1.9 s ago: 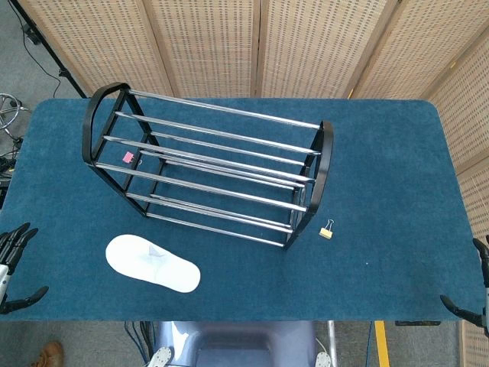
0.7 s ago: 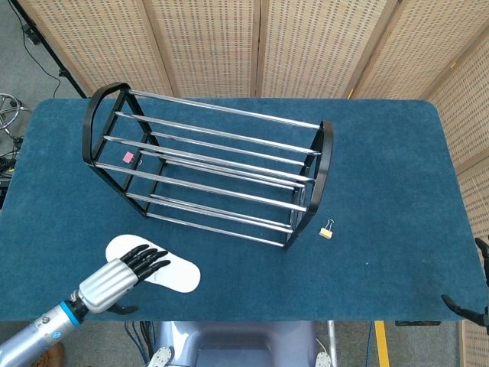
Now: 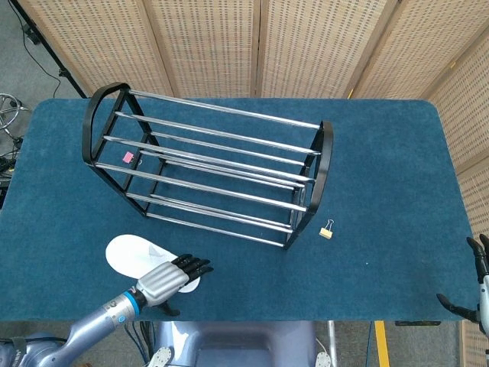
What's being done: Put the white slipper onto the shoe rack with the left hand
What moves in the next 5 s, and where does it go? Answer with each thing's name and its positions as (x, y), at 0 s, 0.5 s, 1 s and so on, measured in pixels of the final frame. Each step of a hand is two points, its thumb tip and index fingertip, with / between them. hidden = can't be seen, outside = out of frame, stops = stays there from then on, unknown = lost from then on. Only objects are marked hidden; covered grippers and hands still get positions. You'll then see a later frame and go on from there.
white slipper: (152, 263) (152, 263) (150, 264) (150, 264) (150, 264) (143, 264) (134, 262) (126, 257) (121, 255) stops
left robot hand: (179, 313)/(213, 269) (184, 317)/(219, 274) (174, 326)/(212, 286) (170, 329)/(209, 290) (170, 326)/(210, 287) (160, 332)/(200, 295) (140, 344)/(182, 306) (115, 348)/(157, 306) (102, 327)/(135, 281) (110, 288)/(120, 240) (121, 260)/(118, 210)

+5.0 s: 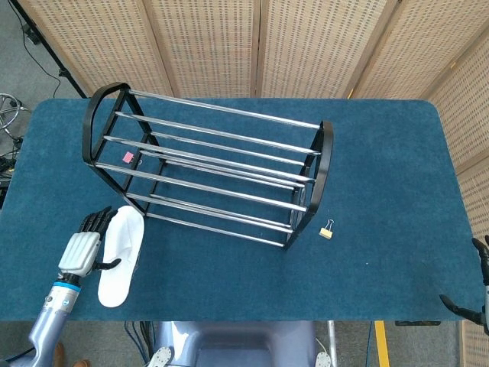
white slipper: (121, 255) (121, 255) (121, 255) (122, 257) (128, 262) (127, 266) (154, 252) (173, 220) (192, 202) (189, 187) (178, 181)
left robot hand: (121, 260)/(118, 210) (127, 253)/(121, 206) (125, 248)/(127, 218) (119, 248)/(122, 232) (122, 252)/(126, 241) (118, 274)/(132, 257) (142, 264)/(158, 246) (165, 227)/(180, 210) (186, 206)/(199, 190) (184, 189)/(193, 173) (172, 179)/(180, 165)
right robot hand: (440, 295)/(472, 239) (439, 296)/(471, 239) (439, 296)/(472, 239) (439, 297)/(472, 239) (439, 297)/(472, 240) (439, 297)/(471, 240) (442, 297)/(474, 240) (442, 295)/(477, 239) (449, 293)/(484, 238) stops

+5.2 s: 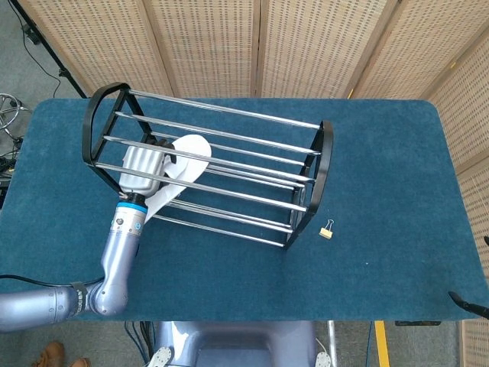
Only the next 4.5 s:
left robot hand: (167, 175)/(174, 162) (167, 174)/(172, 159) (171, 169)/(176, 146) (173, 174)/(176, 133) (172, 189)/(178, 141) (173, 203)/(179, 155) (179, 232)/(192, 186) (168, 264)/(196, 227) (130, 286)/(157, 248) (98, 291)/(117, 245)
right robot hand: (449, 292)/(484, 237) (448, 292)/(483, 237) (448, 293)/(483, 237) (448, 292)/(482, 237) (447, 292)/(482, 237) (446, 293)/(481, 237) (445, 293)/(479, 238) (444, 293)/(478, 238) (442, 294)/(475, 238) (439, 295)/(472, 239)

